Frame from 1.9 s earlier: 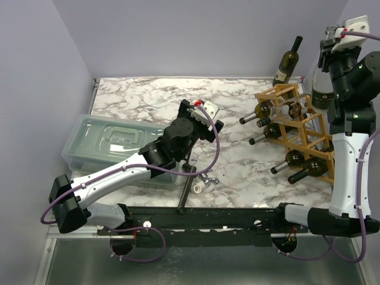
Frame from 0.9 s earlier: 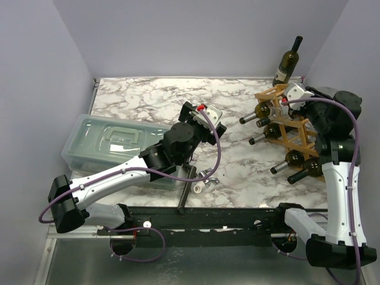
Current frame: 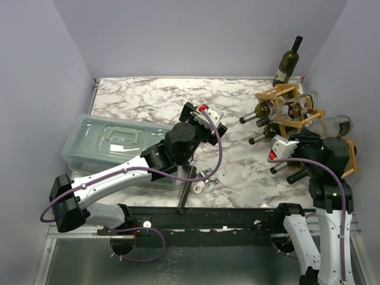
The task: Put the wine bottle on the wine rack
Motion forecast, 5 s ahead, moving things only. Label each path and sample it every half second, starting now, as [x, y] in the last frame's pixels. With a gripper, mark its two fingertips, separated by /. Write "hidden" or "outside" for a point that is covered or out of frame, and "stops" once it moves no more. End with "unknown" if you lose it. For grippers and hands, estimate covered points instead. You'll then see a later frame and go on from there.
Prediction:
clear glass wine bottle: [325, 129] [323, 133] [321, 135] stops
robot's left gripper: [199, 107]/[220, 122] [200, 109]/[221, 123] [201, 110]/[222, 125] [203, 112]/[222, 127] [202, 115]/[220, 129] [193, 105]/[215, 118] [192, 106]/[214, 120] stops
robot's right gripper: [299, 134]/[302, 128] [291, 147]/[291, 140] [283, 158]/[284, 147] [274, 169]/[274, 149] [264, 162]/[270, 142] [257, 128]/[279, 106] [278, 77]/[306, 77] [276, 53]/[301, 58] [282, 43]/[305, 48] [283, 49]/[303, 52] [285, 50]/[303, 54]

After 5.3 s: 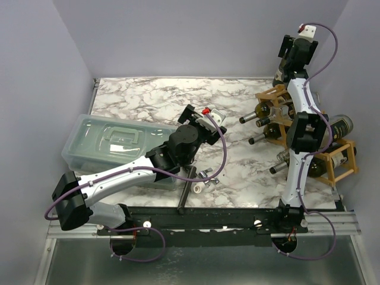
robot's right gripper: [287, 47]/[305, 51] [289, 42]/[307, 46] [294, 44]/[300, 45] [297, 45]/[297, 45] [294, 43]/[294, 43] [293, 43]/[294, 43] [290, 34]/[309, 36] [292, 42]/[307, 43] [292, 43]/[305, 45] [292, 43]/[302, 44] [292, 43]/[301, 44]

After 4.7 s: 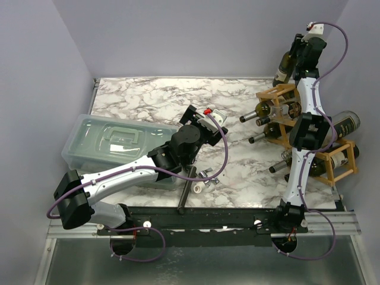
dark green wine bottle: [287, 64] [287, 64] [284, 65] [279, 67] [269, 73] [255, 84] [245, 92] [240, 96] [233, 98] stops
robot's left gripper: [197, 110]/[218, 124] [197, 110]/[218, 124] [197, 110]/[218, 124] [197, 110]/[218, 124] [197, 110]/[218, 124] [195, 107]/[216, 121] [188, 103]/[210, 115] [186, 102]/[208, 114] stops
robot's right gripper: [292, 43]/[301, 44] [293, 44]/[297, 44] [291, 44]/[295, 44] [286, 45]/[290, 45] [271, 52]/[276, 51] [260, 67]/[264, 67] [251, 83]/[255, 82] [245, 82]/[248, 81] [237, 83]/[244, 81] [229, 82]/[246, 78] [227, 77]/[245, 77]

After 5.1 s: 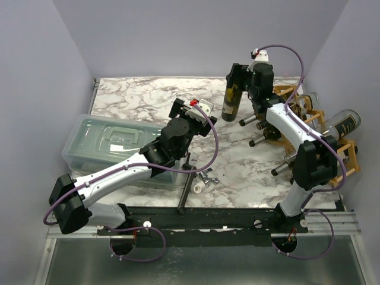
dark green wine bottle: [232, 98] [232, 99] [228, 103] [232, 118] [237, 131] [243, 145] [249, 148] [242, 155] [227, 163] stops
robot's left gripper: [185, 102]/[207, 114] [184, 102]/[206, 113] [184, 102]/[205, 112] [165, 96]/[190, 103] [161, 95]/[186, 100] [161, 95]/[186, 100] [164, 96]/[188, 102] [166, 97]/[190, 103] stops
robot's right gripper: [227, 77]/[246, 77] [231, 75]/[241, 75] [228, 80]/[233, 79] [221, 92]/[225, 89] [226, 116]/[228, 111] [234, 138]/[236, 131] [247, 144]/[250, 137] [232, 154]/[234, 148] [223, 150]/[226, 145] [223, 154]/[229, 141] [219, 153]/[226, 140]

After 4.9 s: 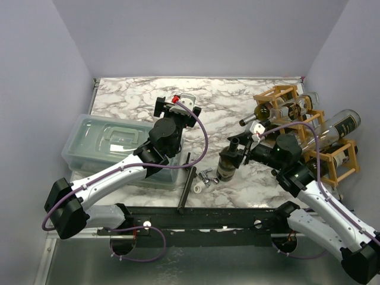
dark green wine bottle: [228, 162] [230, 162] [245, 150] [264, 148] [268, 144] [270, 141] [271, 140] [275, 141] [282, 138] [289, 135] [290, 134]
robot's right gripper: [220, 153]/[227, 139] [221, 148]/[224, 143] [232, 142]/[233, 135] [243, 149]/[244, 142] [240, 149]/[240, 142] [245, 144]/[245, 137] [250, 148]/[250, 142] [253, 151]/[252, 145] [259, 148]/[258, 143] [265, 145]/[263, 140] [264, 144]/[262, 139]

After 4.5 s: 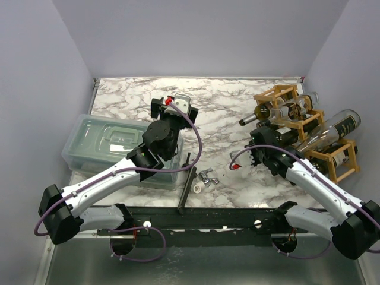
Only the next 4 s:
robot's left gripper: [165, 98]/[190, 104] [165, 97]/[189, 104] [165, 97]/[189, 104] [165, 97]/[189, 104] [166, 98]/[190, 104] [166, 98]/[191, 104] [168, 99]/[192, 106] [171, 98]/[194, 106] [151, 89]/[179, 93]
robot's right gripper: [265, 145]/[263, 140] [264, 144]/[262, 139] [269, 142]/[268, 137] [272, 141]/[271, 136] [276, 148]/[275, 135] [271, 152]/[271, 133] [262, 154]/[262, 135] [254, 130]/[274, 112] [268, 99]/[295, 90]

